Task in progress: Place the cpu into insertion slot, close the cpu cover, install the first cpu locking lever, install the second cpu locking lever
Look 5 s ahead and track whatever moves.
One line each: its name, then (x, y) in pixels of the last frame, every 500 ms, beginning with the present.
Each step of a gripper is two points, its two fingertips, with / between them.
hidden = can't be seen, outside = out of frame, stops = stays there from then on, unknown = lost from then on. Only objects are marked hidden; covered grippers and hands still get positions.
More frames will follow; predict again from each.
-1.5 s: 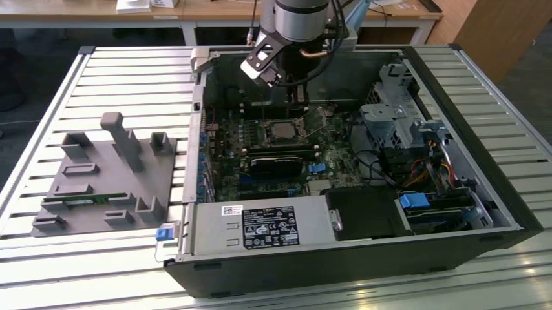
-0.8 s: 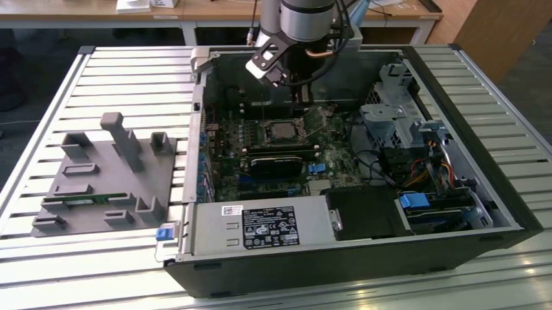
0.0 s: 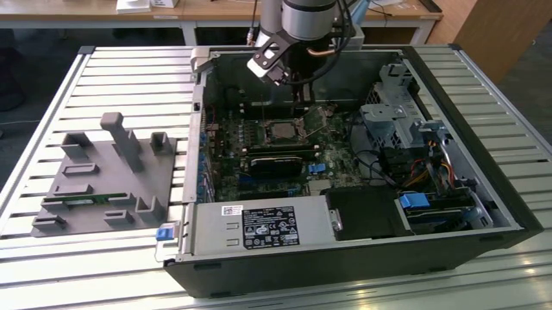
gripper: (298, 120)/(298, 119) (299, 119)/(298, 118) (301, 119)/(301, 118) (304, 118)/(304, 118) (307, 118)/(307, 118) (308, 117)/(308, 117) (311, 117)/(311, 117) (313, 117)/(313, 117) stops

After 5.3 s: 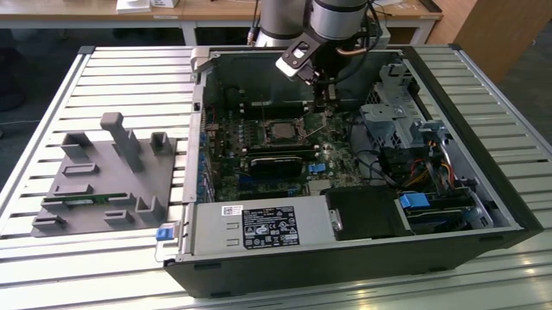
gripper: (317, 117)/(317, 117) (318, 117)/(318, 117) (318, 117)/(318, 117) (319, 117)/(319, 117) (321, 117)/(321, 117) (323, 117)/(323, 117) (324, 118)/(324, 117) (327, 118)/(326, 117) (330, 118)/(329, 117) stops

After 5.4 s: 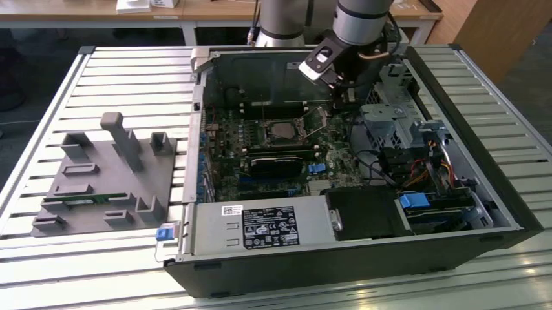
gripper: (333, 119)/(333, 118) (333, 120)/(333, 119) (332, 120)/(332, 120) (330, 121)/(330, 120) (328, 121)/(328, 120) (327, 121)/(327, 120) (325, 121)/(325, 120) (324, 121)/(324, 121) (321, 121)/(321, 121) (316, 122)/(316, 121) (312, 122)/(312, 121)

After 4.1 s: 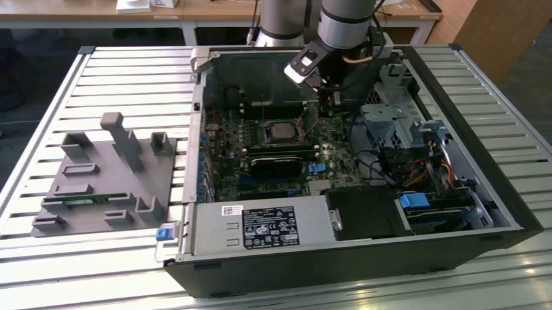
metal cpu locking lever: (310, 130) (308, 130) (306, 129) (303, 129) (301, 128) (300, 129) (298, 129) (296, 130) (294, 130) stops
gripper: (320, 121)/(320, 121) (315, 122)/(315, 121) (311, 122)/(311, 121) (307, 122)/(307, 122) (304, 122)/(304, 122) (301, 123)/(301, 122) (298, 124)/(297, 124) (296, 127)/(296, 126) (293, 127)/(293, 127) (289, 128)/(289, 127) (287, 128)/(287, 127)

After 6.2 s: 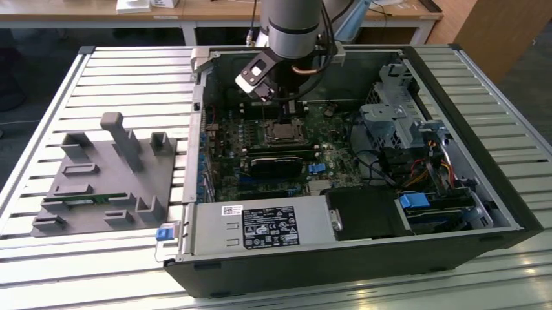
gripper: (284, 129)/(284, 128) (284, 129)/(284, 128) (283, 129)/(283, 128) (283, 128)/(283, 128) (284, 124)/(284, 124) (284, 119)/(284, 118) (285, 112)/(285, 111) stops

